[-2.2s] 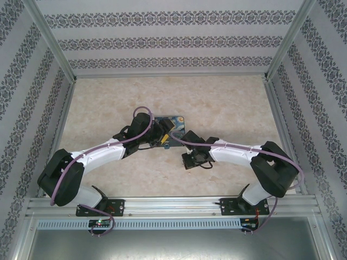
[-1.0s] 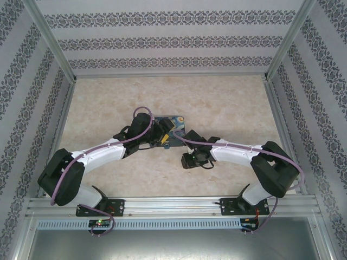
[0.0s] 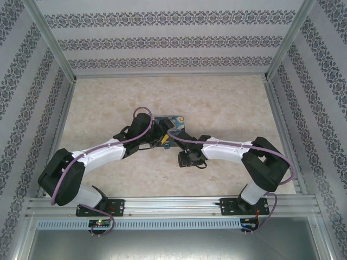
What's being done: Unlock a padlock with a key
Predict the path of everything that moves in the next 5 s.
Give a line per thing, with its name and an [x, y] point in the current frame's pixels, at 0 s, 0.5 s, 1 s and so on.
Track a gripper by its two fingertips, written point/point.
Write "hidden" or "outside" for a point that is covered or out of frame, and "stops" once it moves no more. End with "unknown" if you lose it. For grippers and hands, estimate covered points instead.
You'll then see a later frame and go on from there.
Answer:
robot's left gripper: [169, 135]/[175, 126] [168, 136]/[174, 127] [168, 136]/[174, 127] [168, 136]/[174, 127] [168, 136]/[174, 127] [168, 136]/[174, 127] [164, 138]/[170, 129] [161, 137]/[167, 128] stops
robot's right gripper: [183, 163]/[193, 161] [186, 162]/[191, 161] [184, 161]/[185, 161] [185, 162]/[186, 162] [187, 161]/[187, 161] [179, 164]/[191, 162] [179, 166]/[192, 166] [179, 167]/[191, 166] [179, 167]/[190, 166] [179, 167]/[188, 166] [182, 167]/[184, 166]

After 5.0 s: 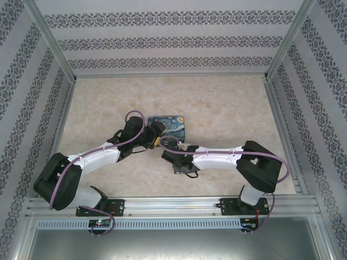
small silver key: hidden hidden hidden hidden hidden hidden hidden hidden [187, 163] [189, 159] [185, 142]
robot's left gripper: [161, 137]/[166, 128] [161, 137]/[166, 127] [164, 139]/[169, 130] [172, 152]/[176, 148] [179, 161]/[182, 158] [182, 162]/[185, 158] [184, 160]/[187, 158] [186, 159]/[187, 158] [187, 157]/[187, 157] [189, 153]/[189, 153] [186, 140]/[186, 140]
robot's right gripper: [182, 167]/[184, 167] [181, 164]/[181, 164] [184, 164]/[185, 164] [189, 164]/[190, 164] [190, 163]/[191, 163] [188, 162]/[189, 162] [189, 162]/[189, 162] [190, 161]/[190, 161] [190, 161]/[190, 161] [200, 154]/[205, 157] [198, 139]/[204, 143]

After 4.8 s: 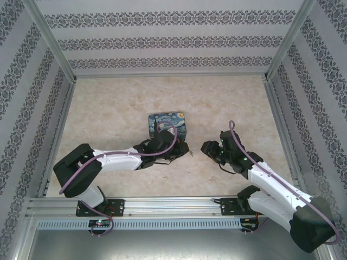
small silver key: [191, 153] [176, 125] [171, 117] [167, 113] [166, 112] [165, 111] [165, 111] [165, 112] [166, 112] [169, 113] [171, 114]
robot's left gripper: [190, 148]/[190, 148] [174, 122]/[174, 122] [166, 111]/[166, 111] [164, 109]/[164, 109] [163, 108]/[163, 108] [162, 108]/[162, 108] [162, 108]/[162, 108] [162, 108]/[162, 108] [161, 108]/[161, 108] [160, 109]/[161, 107] [152, 115]/[157, 107]
robot's right gripper: [203, 148]/[208, 151] [193, 128]/[198, 132] [181, 110]/[184, 114] [171, 107]/[173, 111] [167, 107]/[169, 110] [165, 107]/[167, 109] [165, 107]/[166, 109] [166, 109]/[166, 110] [165, 110]/[165, 111] [166, 112]/[166, 112] [173, 116]/[173, 117]

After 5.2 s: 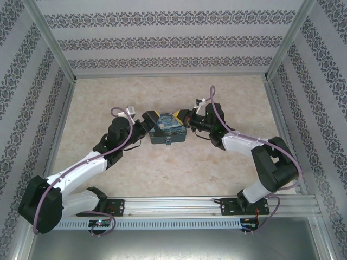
small silver key: [172, 114] [171, 113] [169, 112] [167, 113] stops
robot's left gripper: [151, 123]/[159, 114] [158, 143]/[173, 139] [167, 147]/[184, 148] [165, 148]/[182, 150] [162, 150]/[179, 152] [161, 145]/[177, 145] [165, 143]/[179, 145] [168, 140]/[182, 142] [171, 138]/[184, 139] [173, 138]/[186, 138] [174, 138]/[184, 136]
robot's right gripper: [175, 114]/[175, 114] [171, 104]/[171, 105] [170, 102]/[171, 102] [169, 109]/[169, 109] [165, 112]/[165, 113] stops

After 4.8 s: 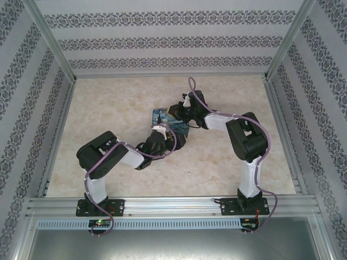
blue Starry Night tin box: [170, 123] [170, 123] [170, 123] [170, 123] [170, 123] [170, 123] [171, 123] [179, 122] [183, 124] stops
small silver key: [165, 114] [165, 114] [165, 114] [165, 114] [165, 114] [165, 114] [166, 114] [178, 111] [187, 121] [191, 131] [193, 142]
robot's left gripper: [174, 137]/[185, 136] [174, 138]/[183, 136] [177, 138]/[184, 136] [176, 137]/[182, 135] [175, 138]/[180, 136] [176, 137]/[178, 137] [177, 138]/[178, 137] [184, 137]/[185, 137] [186, 138]/[187, 138] [186, 140]/[187, 140] [185, 141]/[185, 141]
robot's right gripper: [168, 112]/[168, 112] [168, 112]/[168, 112] [168, 112]/[168, 112] [167, 112]/[167, 113] [167, 112]/[167, 113] [167, 112]/[167, 113] [169, 112]/[169, 112] [181, 108]/[182, 108] [191, 118]/[191, 118] [196, 132]/[196, 132] [198, 138]/[198, 138]

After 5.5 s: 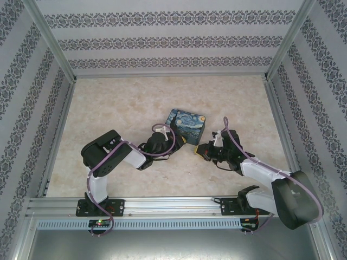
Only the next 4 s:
small silver key: [194, 152] [193, 147] [192, 139] [197, 143] [194, 140] [193, 138] stops
robot's left gripper: [185, 140]/[185, 140] [186, 140]/[187, 140] [186, 139]/[187, 138] [187, 138]/[187, 137] [188, 135]/[188, 134] stops
robot's right gripper: [195, 150]/[195, 151] [195, 144]/[195, 145] [195, 137]/[195, 137] [198, 140]/[198, 141] [197, 139]/[197, 139] [196, 137]/[196, 138] stops

